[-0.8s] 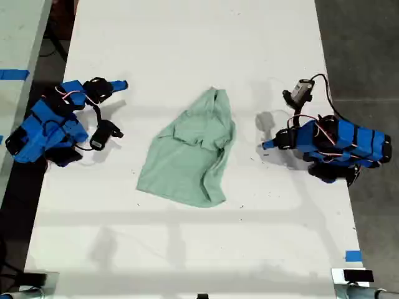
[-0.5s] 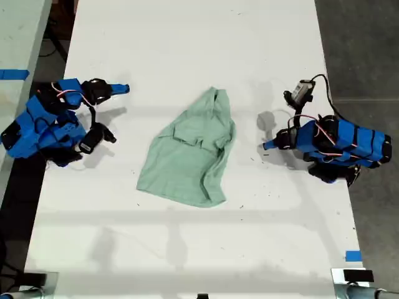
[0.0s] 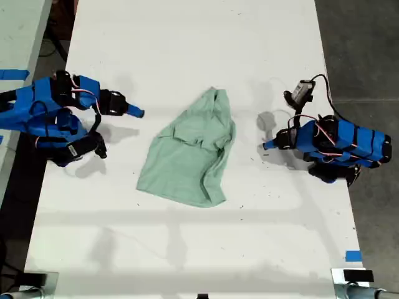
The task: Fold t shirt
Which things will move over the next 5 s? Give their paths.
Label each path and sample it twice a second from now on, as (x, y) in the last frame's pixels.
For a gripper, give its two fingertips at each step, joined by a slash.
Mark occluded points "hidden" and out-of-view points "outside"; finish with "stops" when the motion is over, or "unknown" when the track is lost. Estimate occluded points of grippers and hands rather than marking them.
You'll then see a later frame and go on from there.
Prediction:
robot's left gripper: (144, 110)/(144, 110) (141, 154)/(147, 153) (145, 164)/(152, 163) (155, 168)/(156, 168) (163, 160)/(163, 160) (196, 169)/(197, 170) (194, 143)/(197, 144) (158, 91)/(158, 91) (137, 94)/(137, 94) (133, 87)/(133, 87) (133, 86)/(133, 86)

